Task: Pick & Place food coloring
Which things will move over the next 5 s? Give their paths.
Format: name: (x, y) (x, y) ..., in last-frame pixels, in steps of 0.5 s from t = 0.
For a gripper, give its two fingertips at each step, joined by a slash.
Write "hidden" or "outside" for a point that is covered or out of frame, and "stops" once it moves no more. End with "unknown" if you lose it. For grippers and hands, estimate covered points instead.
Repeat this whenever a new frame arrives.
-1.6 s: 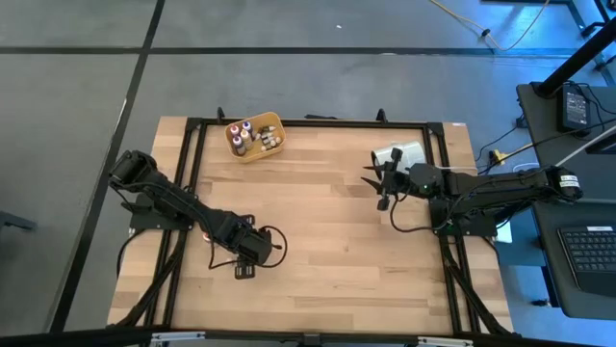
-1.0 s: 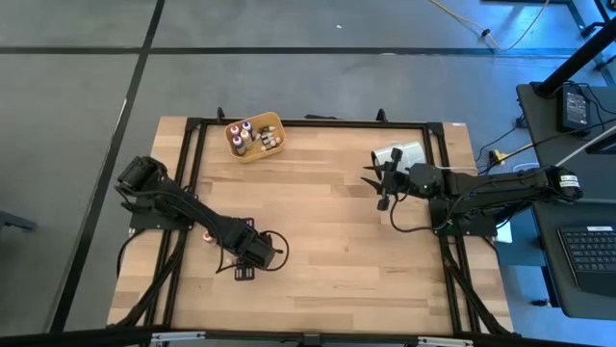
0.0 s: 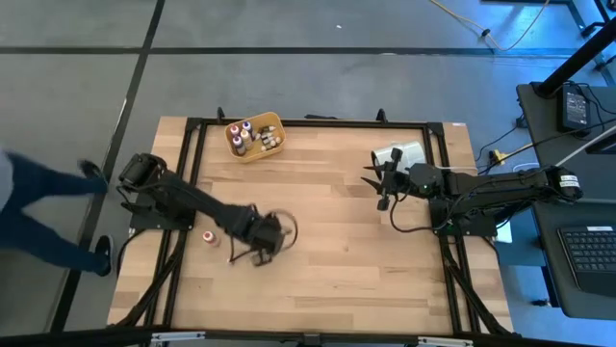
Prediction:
robot's left gripper: (262, 236)/(263, 240) (266, 155)/(269, 158) (273, 130)/(276, 132) (270, 137)/(274, 139) (270, 137)/(275, 140) (271, 131)/(277, 136) (284, 164)/(286, 172) (272, 211)/(274, 219) (246, 209)/(251, 216) (244, 213)/(249, 222) (240, 220)/(247, 231)

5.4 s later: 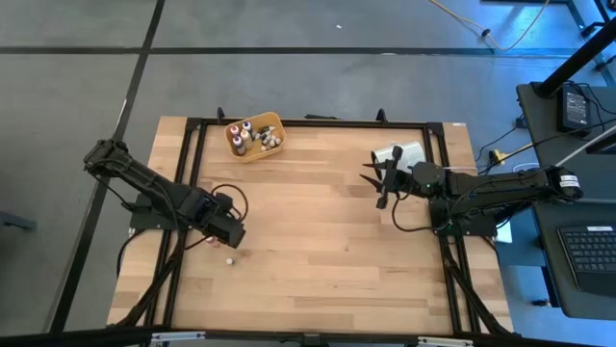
pink food coloring bottle: (211, 238) hidden hidden hidden (267, 169) hidden hidden hidden hidden (241, 148) (241, 148)
robot's left gripper: (216, 228)/(227, 234) (206, 229)/(218, 234) (205, 233)/(215, 238) (207, 236)/(214, 240) (250, 195)/(254, 199) (244, 143)/(249, 147) (238, 144)/(243, 149) (237, 145)/(242, 150) (238, 145)/(244, 150) (238, 146)/(244, 152) (239, 136)/(247, 143)

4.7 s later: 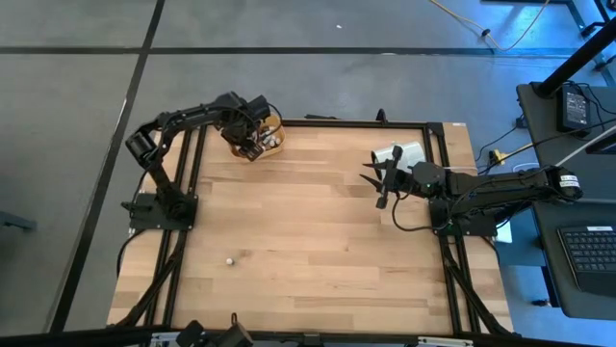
robot's left gripper: (235, 146)/(243, 153) (254, 122)/(262, 130) (266, 127)/(273, 135) (257, 127)/(263, 135) (252, 129)/(259, 137) (249, 131)/(256, 139) (246, 131)/(253, 140) (248, 133)/(255, 141) (259, 123)/(265, 133) (262, 172)/(267, 183) (237, 222)/(243, 234)

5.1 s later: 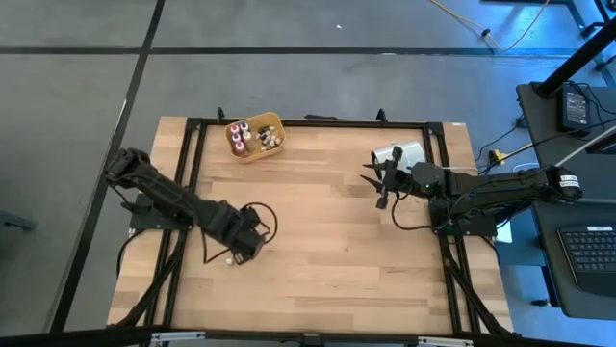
robot's left gripper: (235, 228)/(241, 239) (232, 246)/(236, 258) (230, 251)/(232, 264) (228, 255)/(231, 268) (227, 255)/(230, 267) (226, 259)/(230, 272) (226, 254)/(230, 266) (225, 256)/(228, 264) (229, 255)/(232, 263) (233, 258)/(235, 264) (240, 246)/(242, 250)

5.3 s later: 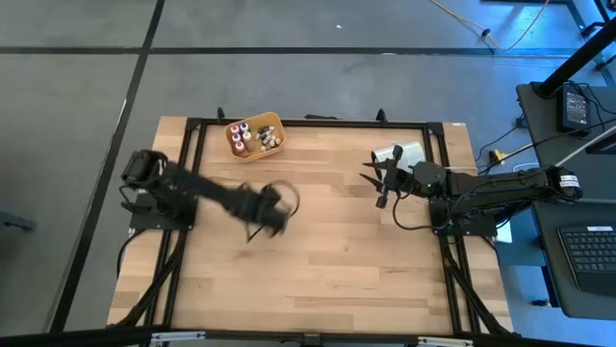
robot's left gripper: (262, 208)/(265, 211) (276, 148)/(279, 151) (272, 132)/(276, 135) (270, 135)/(274, 138) (276, 141)/(280, 144) (276, 142)/(281, 146) (277, 130)/(281, 135) (272, 173)/(273, 179) (259, 173)/(260, 180) (249, 171)/(251, 177) (240, 168)/(242, 173)
robot's right gripper: (360, 173)/(363, 164) (360, 176)/(363, 166) (360, 176)/(363, 166) (360, 176)/(363, 166) (360, 176)/(363, 166) (360, 176)/(363, 166) (360, 176)/(363, 166) (368, 182)/(371, 174) (384, 181)/(388, 173) (391, 183)/(395, 175) (396, 181)/(401, 173)

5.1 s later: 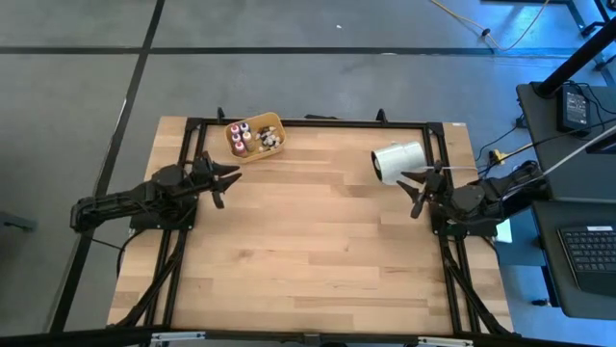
robot's right gripper: (397, 181)/(401, 173) (390, 196)/(392, 187) (389, 203)/(391, 194) (390, 209)/(390, 199) (393, 225)/(390, 216) stops

